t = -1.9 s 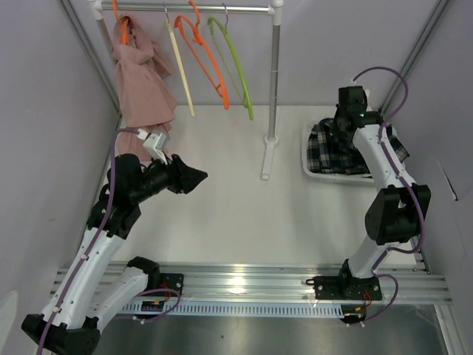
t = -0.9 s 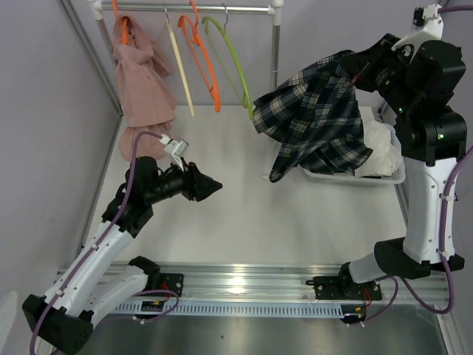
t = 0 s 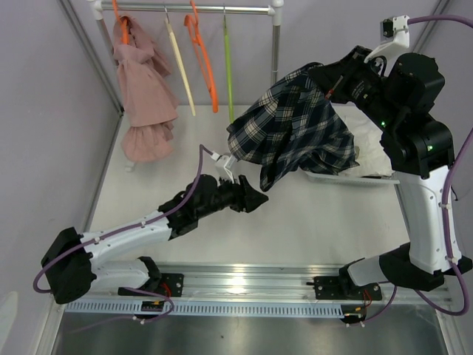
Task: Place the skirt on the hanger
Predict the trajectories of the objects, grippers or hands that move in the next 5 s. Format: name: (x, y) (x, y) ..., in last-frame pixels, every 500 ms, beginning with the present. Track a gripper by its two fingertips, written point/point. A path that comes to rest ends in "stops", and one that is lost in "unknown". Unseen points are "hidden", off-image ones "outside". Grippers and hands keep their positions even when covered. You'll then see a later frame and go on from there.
dark plaid skirt: (294, 128) (294, 130) (294, 131) (294, 132) (291, 136) (256, 154) (247, 192) (244, 202) (234, 195) (230, 195) (224, 196)
robot's left gripper: (256, 193)/(267, 196) (255, 183)/(266, 183) (264, 187)/(275, 185) (270, 179)/(275, 178) (254, 177)/(254, 177) (197, 136)/(197, 136) (210, 172)/(210, 172) (207, 213)/(207, 213) (176, 191)/(176, 191) stops
robot's right gripper: (313, 70)/(313, 70) (314, 74)/(314, 74) (314, 75)/(314, 75) (315, 78)/(315, 78) (331, 75)/(331, 75) (339, 96)/(339, 96) (307, 173)/(307, 173) (292, 199)/(293, 199) (259, 191)/(259, 191) (247, 171)/(248, 171) (246, 160)/(246, 160)

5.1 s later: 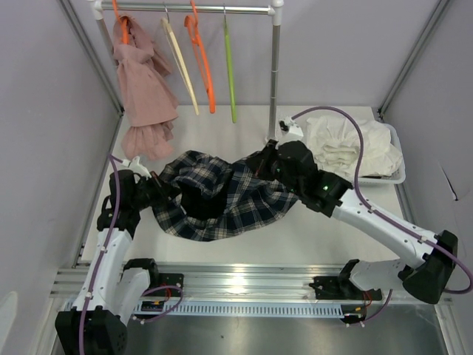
robot's left gripper: (180, 191)/(180, 191) (199, 200)/(199, 200) (199, 204)/(202, 203) (199, 200)/(203, 198) (199, 198)/(203, 196) (197, 199)/(204, 197) (194, 194)/(206, 192) (179, 153)/(193, 154) (155, 62)/(178, 54) (163, 49)/(186, 40) (172, 56)/(193, 50)
robot's right gripper: (250, 161)/(250, 161) (291, 202)/(292, 202) (284, 196)/(300, 201) (273, 216)/(292, 213) (280, 214)/(297, 211) (279, 192)/(280, 192) (274, 191)/(275, 191) (272, 192)/(273, 192) stops

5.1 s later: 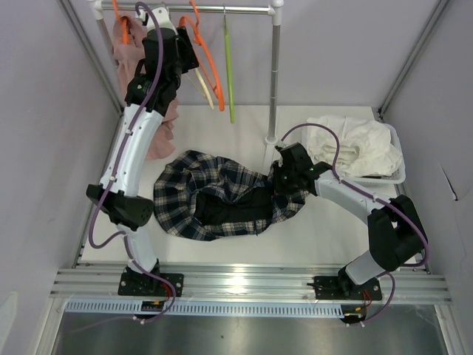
cream hanger: (183, 61) (179, 61) (175, 62) (172, 63) (170, 63) (166, 64) (163, 66) (161, 72) (164, 99) (172, 143) (189, 188)
robot's left gripper: (170, 57)/(190, 51) (166, 57)/(180, 53) (165, 59)/(178, 55) (169, 62)/(176, 60) (170, 63)/(173, 62) (167, 62)/(169, 62) (162, 57)/(164, 56) (162, 67)/(164, 67) (163, 93)/(165, 93) (167, 144)/(169, 144) (181, 192)/(182, 193)

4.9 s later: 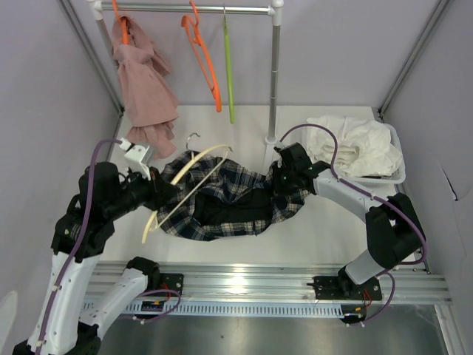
dark plaid skirt: (223, 196) (224, 196) (225, 196) (225, 196) (225, 196) (225, 196) (225, 196) (228, 195) (231, 195) (233, 195) (238, 197)
cream hanger: (186, 186) (202, 198) (208, 205) (217, 206) (219, 201) (219, 201) (222, 200) (228, 197) (236, 195) (243, 194) (255, 196)
robot's left gripper: (178, 187)/(179, 187) (189, 206)/(190, 207) (194, 212)/(194, 213) (205, 208)/(206, 209) (207, 201)/(208, 202) (208, 201)/(209, 202) (211, 201)/(212, 202) (215, 201)/(216, 202) (223, 203)/(224, 204) (228, 200)/(229, 202) (240, 201)/(241, 202)
robot's right gripper: (271, 194)/(271, 194) (275, 191)/(276, 191) (279, 189)/(279, 189) (281, 185)/(282, 185) (279, 190)/(285, 190) (280, 194)/(284, 194) (286, 192)/(286, 192) (283, 179)/(283, 179) (280, 177)/(280, 177) (280, 179)/(280, 179) (288, 192)/(289, 192)

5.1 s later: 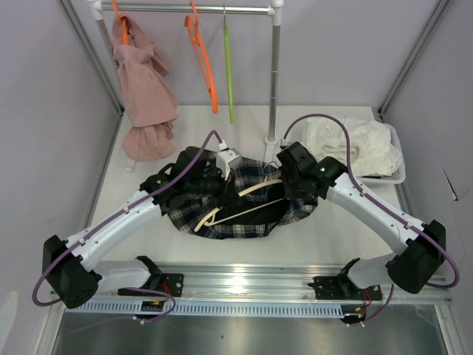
cream hanger: (256, 197) (259, 198) (261, 197) (262, 196) (262, 196) (263, 197) (265, 197) (266, 196) (267, 195) stops
robot's left gripper: (241, 201)/(242, 202) (244, 202)/(245, 203) (246, 201)/(247, 202) (246, 201)/(247, 202) (240, 199)/(244, 202) (215, 184)/(226, 190) (208, 209)/(220, 211) (212, 215)/(222, 217) (213, 213)/(215, 213) (212, 213)/(220, 214) (217, 214)/(217, 214)
robot's right gripper: (288, 194)/(290, 194) (278, 188)/(294, 185) (262, 183)/(277, 180) (267, 181)/(269, 180) (268, 180)/(268, 180) (272, 181)/(272, 181) (273, 180)/(273, 180) (274, 179)/(274, 179) stops

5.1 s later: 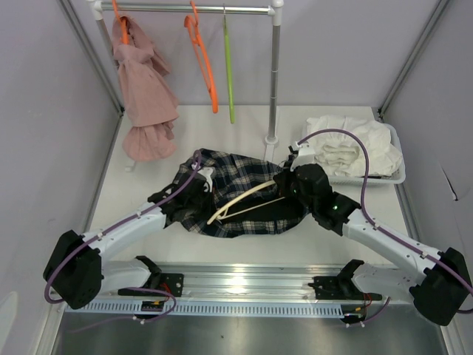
cream hanger: (267, 192) (267, 189) (266, 186) (266, 184) (265, 180) (263, 178) (264, 179) (265, 184) stops
robot's left gripper: (217, 214)/(217, 214) (211, 212)/(211, 212) (210, 208)/(210, 208) (208, 203)/(208, 203) (205, 196)/(205, 196) (203, 189)/(203, 189) (204, 189)/(204, 189) (204, 195)/(204, 195) (207, 197)/(207, 197) stops
robot's right gripper: (277, 176)/(277, 176) (280, 171)/(280, 171) (282, 169)/(282, 169) (285, 170)/(285, 170) (286, 165)/(286, 165) (283, 163)/(283, 163) (284, 161)/(284, 161) (281, 164)/(281, 164) (277, 172)/(280, 172) (259, 172)/(273, 171) (283, 168)/(298, 170)

